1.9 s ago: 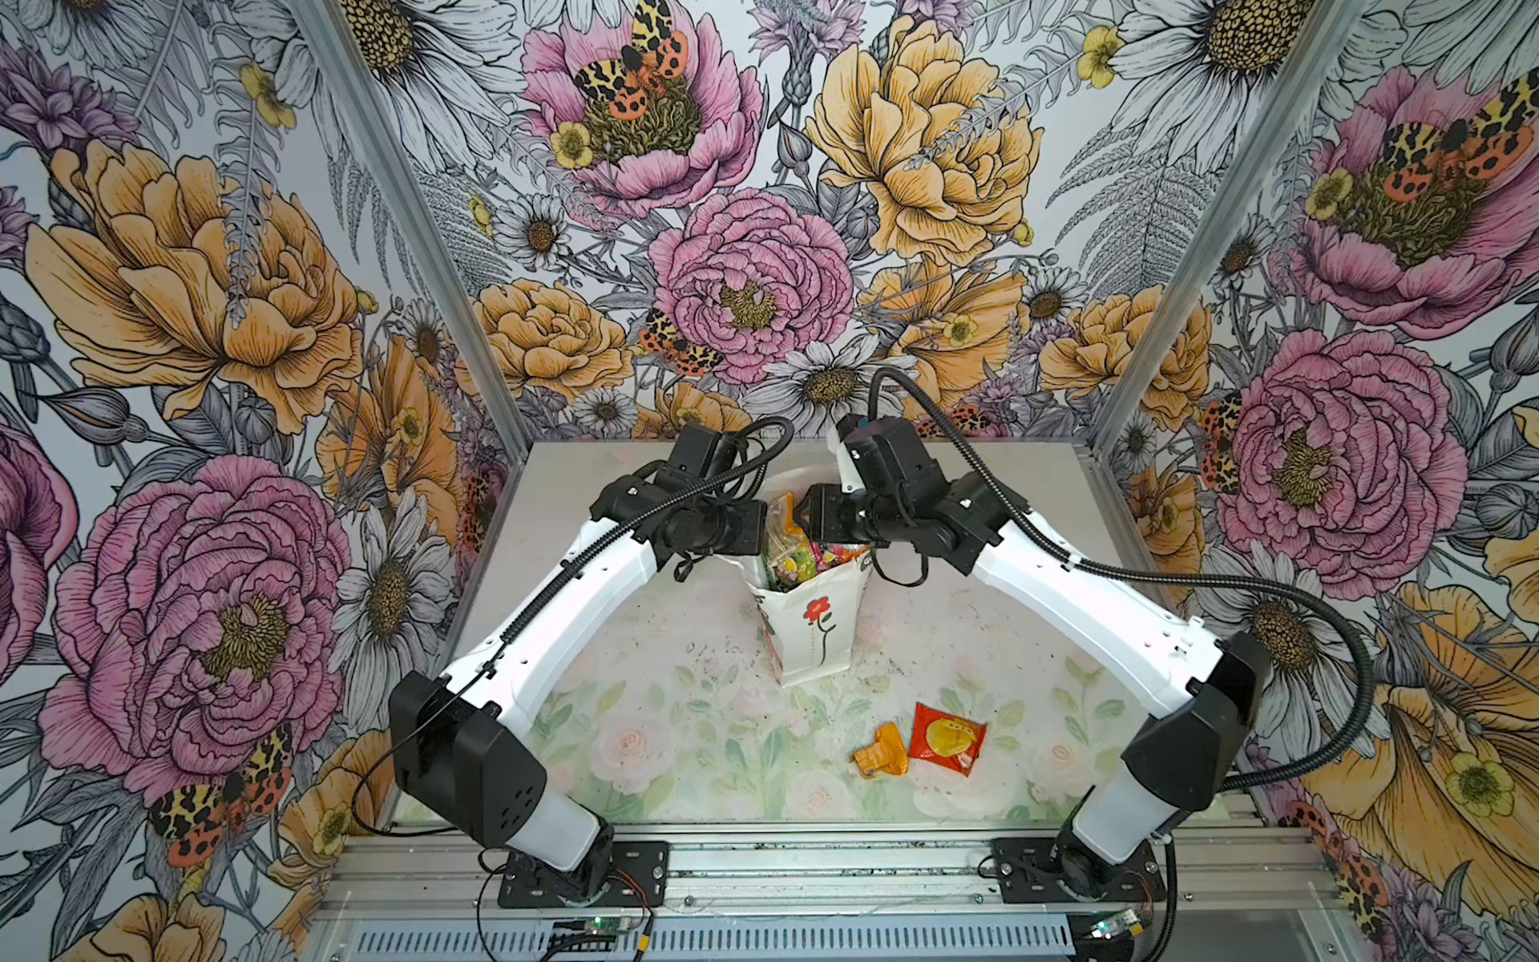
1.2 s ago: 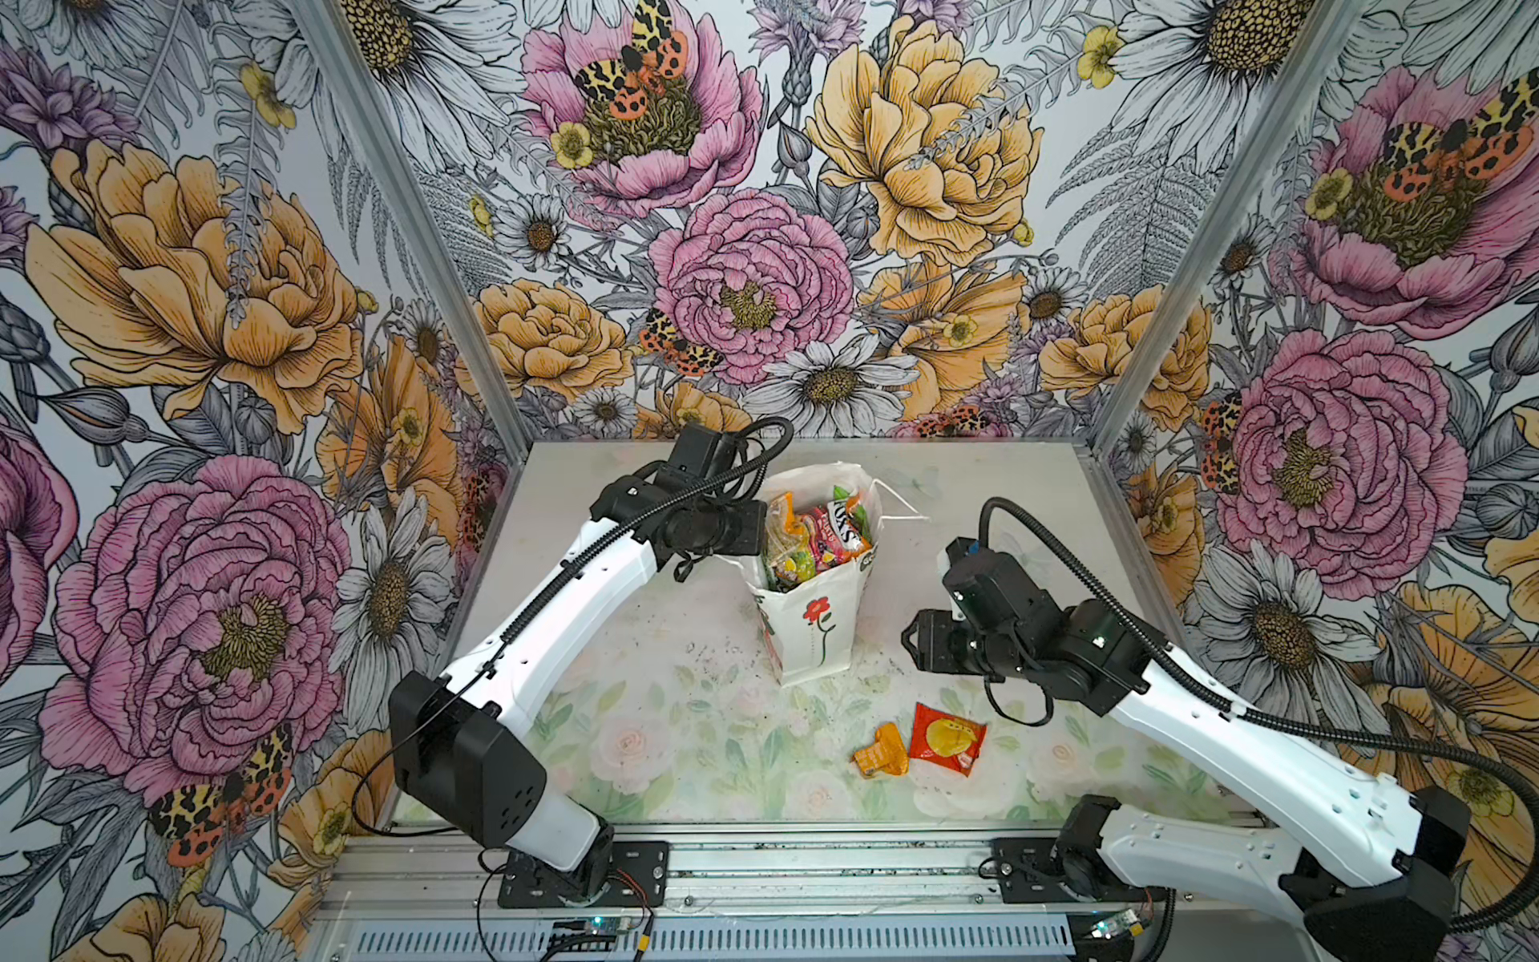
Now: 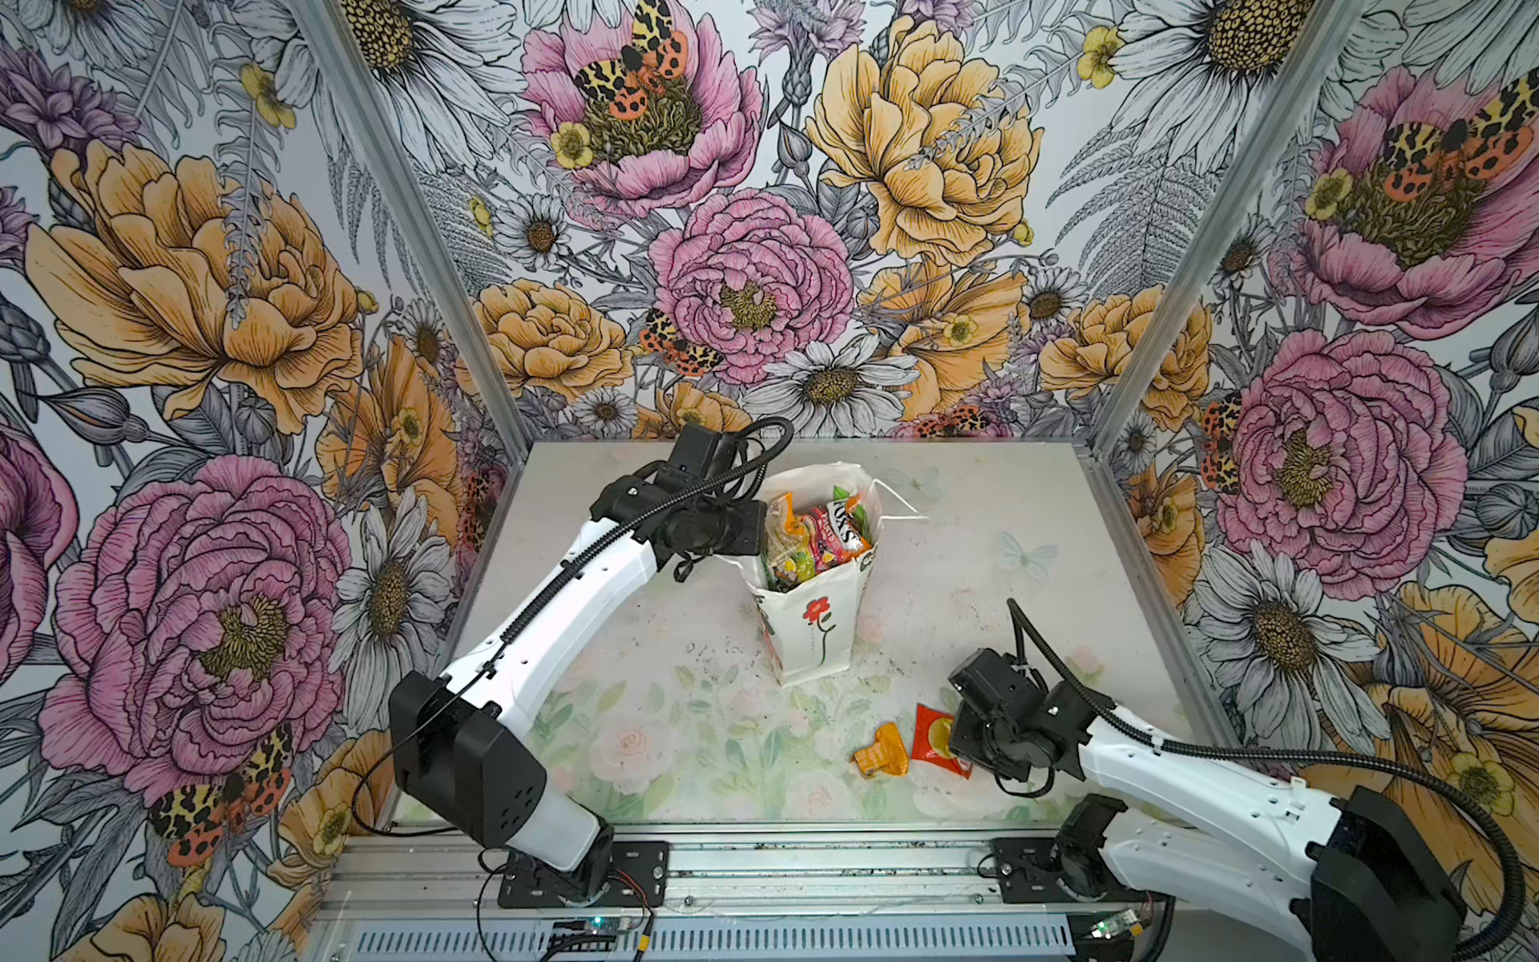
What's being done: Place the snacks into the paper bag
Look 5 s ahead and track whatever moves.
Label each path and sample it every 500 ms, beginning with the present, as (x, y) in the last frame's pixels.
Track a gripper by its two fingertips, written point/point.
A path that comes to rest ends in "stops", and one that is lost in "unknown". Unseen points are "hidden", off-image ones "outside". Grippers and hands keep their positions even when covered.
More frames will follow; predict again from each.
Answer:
red snack packet: (947, 738) (947, 736) (945, 635) (923, 505) (854, 486) (820, 504) (806, 519) stops
robot's right gripper: (952, 741)/(975, 752) (957, 740)/(959, 741) (961, 640)/(963, 641) (941, 508)/(944, 509) (872, 486)/(874, 486) (838, 502)/(840, 502) (824, 509)/(838, 511) (823, 513)/(840, 515) (865, 542)/(886, 542) (863, 684)/(892, 676) (858, 738)/(898, 728)

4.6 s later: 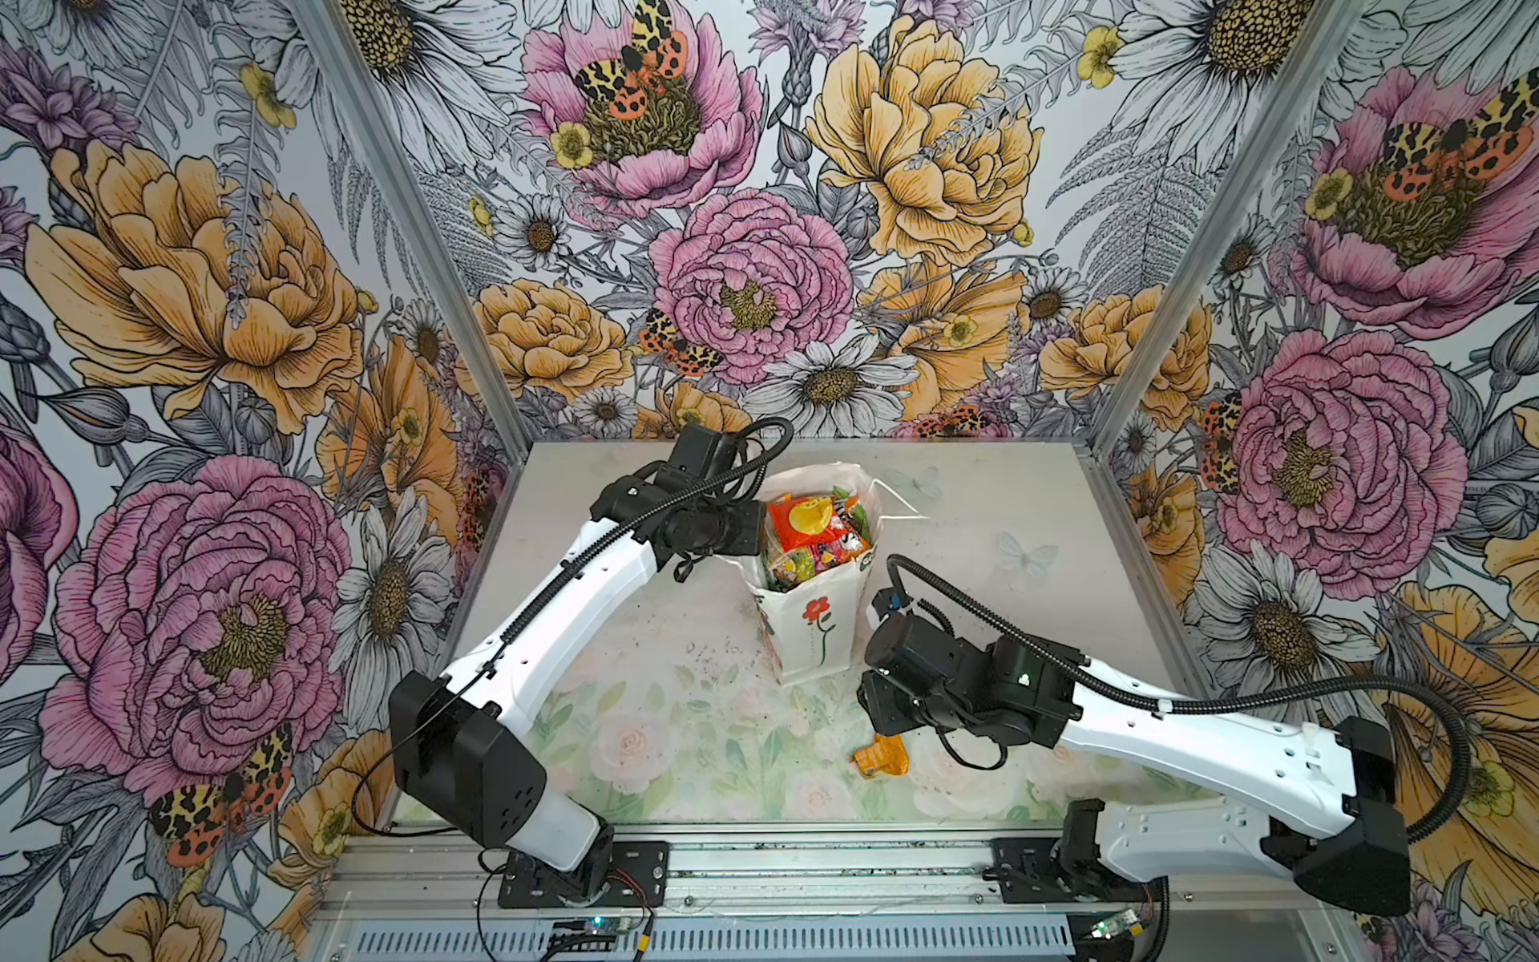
small orange snack packet: (880, 753) hidden hidden hidden hidden hidden hidden (909, 522) hidden hidden hidden
robot's right gripper: (860, 695)/(892, 686) (853, 744)/(894, 734) (843, 760)/(887, 749) (850, 772)/(892, 761) (856, 765)/(874, 761) (872, 761)/(884, 759) (895, 644)/(908, 644) (875, 525)/(889, 525) (816, 522)/(828, 520) (800, 528)/(833, 525) (845, 497)/(879, 498)

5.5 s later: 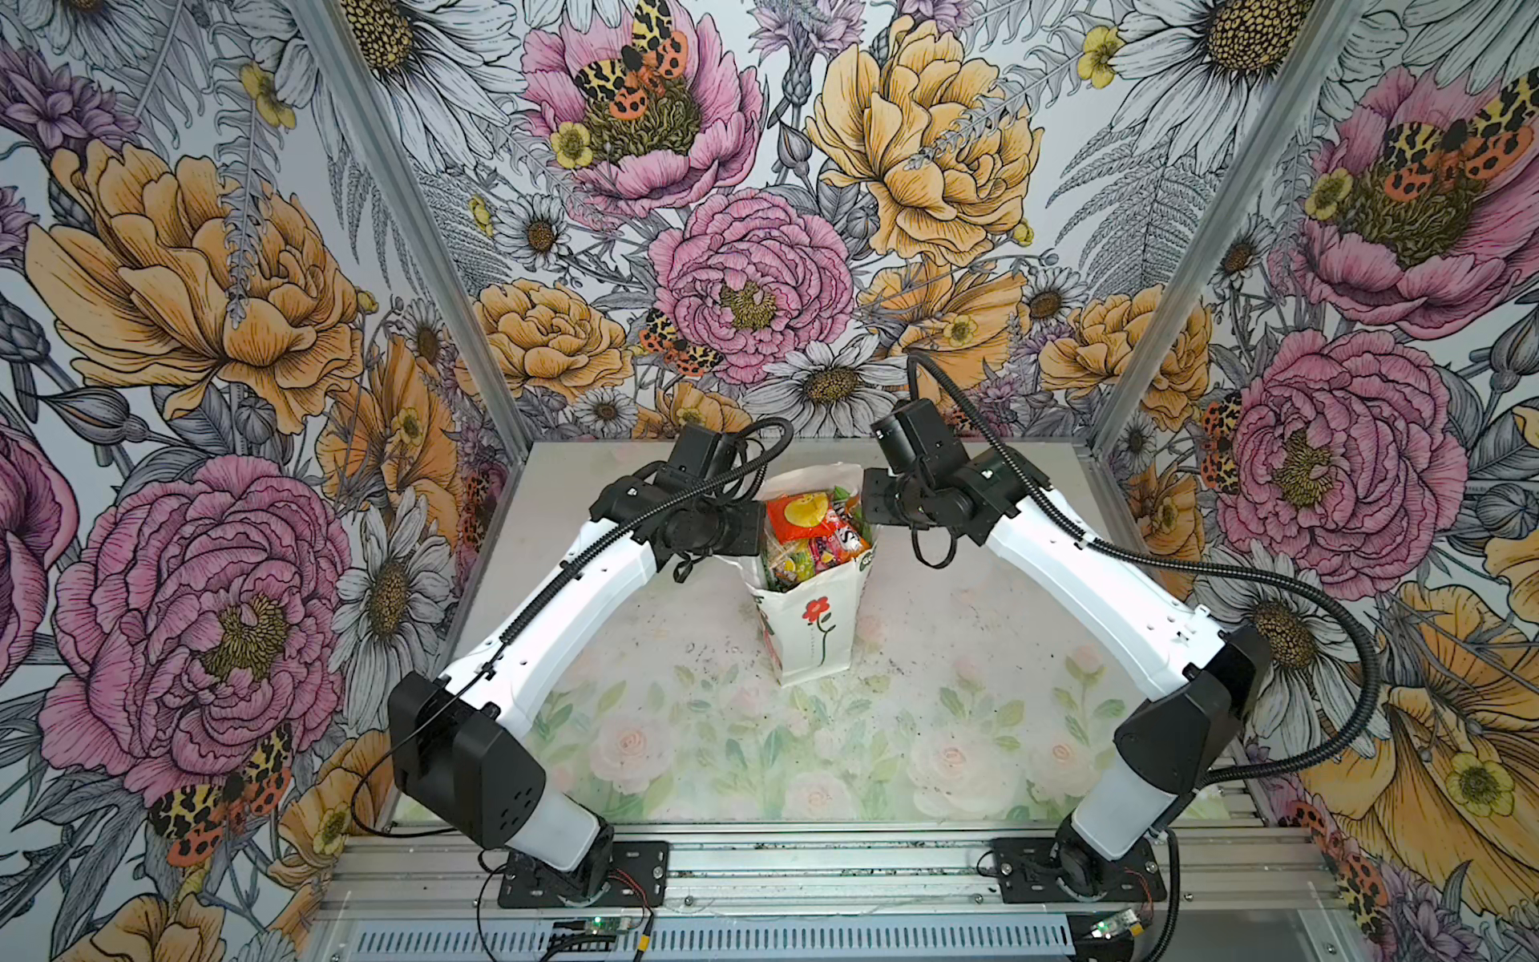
red snack packet: (801, 515) (801, 500) (806, 486) (831, 483) (848, 506) (848, 519) (830, 530) (808, 534) hidden hidden hidden
white paper bag with red flower: (810, 575) (816, 556) (823, 541) (837, 542) (849, 559) (858, 570) (850, 570) (832, 570) (821, 572) stops
robot's left gripper: (755, 533)/(755, 533) (753, 526)/(753, 526) (757, 514)/(757, 514) (781, 496)/(781, 496) (812, 507)/(812, 507) (813, 518)/(825, 518) (781, 496)/(839, 497) (761, 500)/(822, 500) (745, 500)/(812, 498) (750, 519)/(818, 514) (755, 529)/(825, 521)
robot's right gripper: (864, 497)/(896, 499) (859, 507)/(860, 507) (874, 518)/(875, 518) (891, 501)/(893, 501) (913, 509)/(914, 510) (911, 524)/(920, 526) (888, 506)/(936, 515) (914, 479)/(965, 492) (906, 491)/(956, 504) stops

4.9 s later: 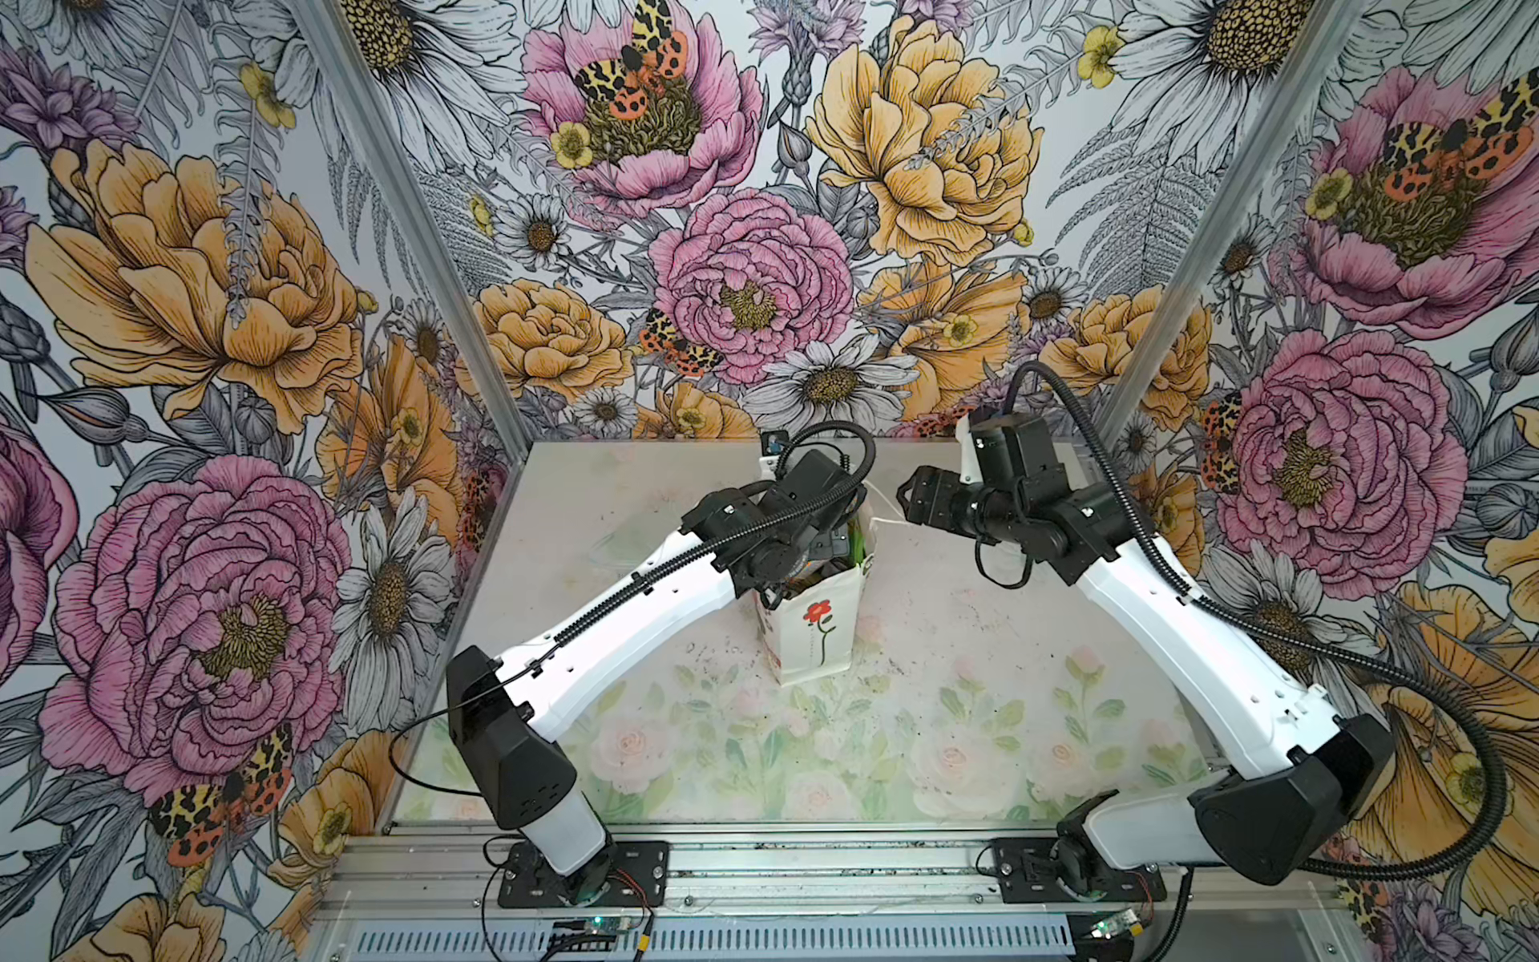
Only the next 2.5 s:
robot's left gripper: (757, 528)/(827, 521) (750, 500)/(825, 492) (570, 487)/(642, 453) (537, 596)/(595, 565) (580, 589)/(639, 580) (578, 562)/(636, 554)
robot's right gripper: (899, 493)/(948, 506) (902, 504)/(951, 516) (984, 509)/(1040, 526) (1024, 572)/(1084, 583) (1008, 573)/(1067, 574) (1003, 565)/(1064, 570)

